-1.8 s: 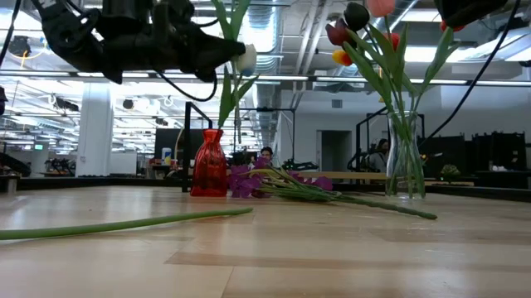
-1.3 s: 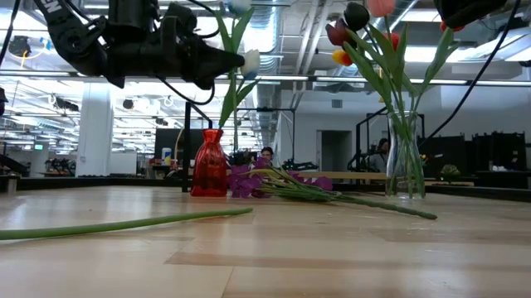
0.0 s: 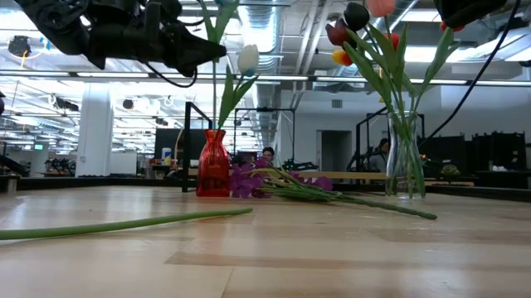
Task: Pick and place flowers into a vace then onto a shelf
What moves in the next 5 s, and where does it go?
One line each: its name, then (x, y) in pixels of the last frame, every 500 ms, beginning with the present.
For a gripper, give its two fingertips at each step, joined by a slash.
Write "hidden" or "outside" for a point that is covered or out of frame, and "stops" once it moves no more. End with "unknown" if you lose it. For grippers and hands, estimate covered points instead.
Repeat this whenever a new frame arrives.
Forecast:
white tulip with light blue base: (216, 45) (214, 42) (216, 42) (209, 37) (203, 34) (201, 36) (200, 38) (200, 44) (208, 61) (207, 81) (204, 107)
robot's left gripper: (224, 49)/(224, 49) (223, 47)/(223, 47) (223, 48)/(223, 48) (222, 55)/(222, 55) (207, 37)/(207, 37) (209, 45)/(209, 45) (205, 52)/(205, 52) (207, 45)/(207, 45) (217, 62)/(217, 62) (217, 66)/(217, 62) (213, 92)/(212, 82)

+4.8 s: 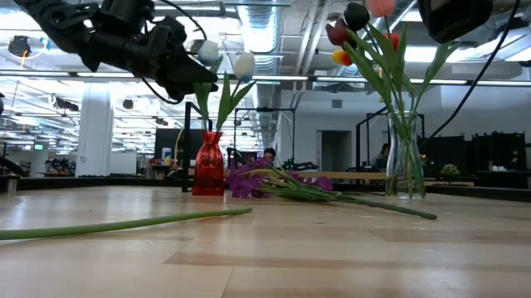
robot's left gripper: (217, 87)/(216, 79) (201, 76)/(199, 65) (165, 51)/(158, 36) (126, 5)/outside outside outside outside outside outside outside (82, 6)/outside
robot's right gripper: outside outside outside outside outside outside outside outside (379, 88)/(379, 88) (336, 130)/(336, 130) (317, 139)/(317, 139)

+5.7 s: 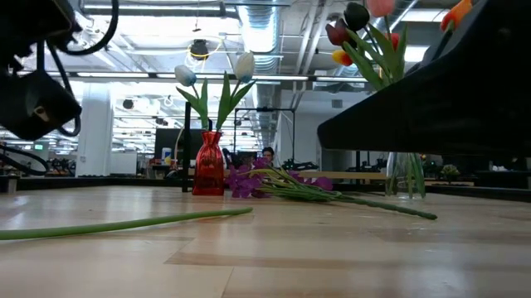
long-stemmed yellow tulip: (91, 228) (91, 228) (91, 228) (91, 228) (91, 228) (111, 220) hidden (100, 111) (95, 123) (96, 127) (103, 120)
robot's left gripper: (23, 112)/outside outside outside outside outside outside outside outside outside outside outside
robot's right gripper: (322, 139)/(322, 139) (346, 145)/(346, 145) (351, 144)/(351, 144) (357, 143)/(357, 143) (356, 141)/(356, 141) (354, 142)/(354, 142) (356, 140)/(356, 140) outside outside outside outside

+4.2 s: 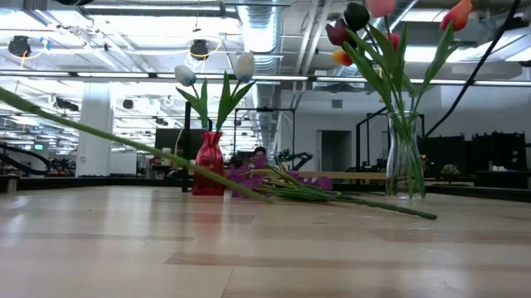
long-stemmed yellow tulip: (91, 131) (99, 124) (106, 118) (111, 102) (109, 49) (110, 29) (106, 36) (107, 36) (111, 40) (117, 44) (120, 46)
robot's right gripper: outside outside outside outside outside outside/(125, 33) (124, 65)/(149, 77) (142, 73)/(142, 73) (147, 78)/(147, 78) (152, 84)/(152, 84) outside

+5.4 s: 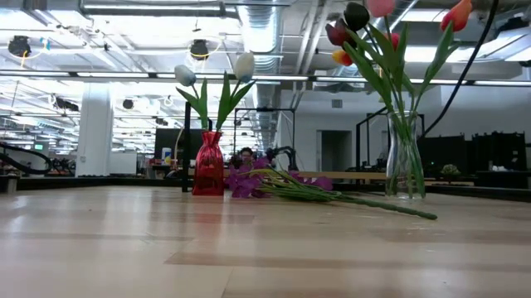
long-stemmed yellow tulip: hidden hidden hidden hidden hidden hidden (283, 12) (275, 16) (270, 18) hidden (184, 21)

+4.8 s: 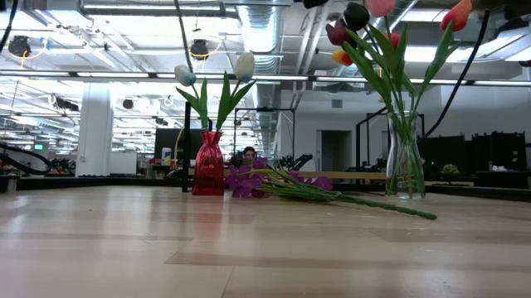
long-stemmed yellow tulip: (181, 21) (188, 23) (194, 24) (200, 30) (200, 36) (198, 41) (195, 55) (189, 76) (187, 78) (183, 82) (180, 84)
robot's left gripper: outside outside outside outside (200, 12)/(200, 12) (200, 24)/(200, 22) (198, 34)/(200, 27) (187, 64)/(190, 53) (180, 67)/(182, 57) (165, 70)/(165, 63) (143, 77)/(143, 71)

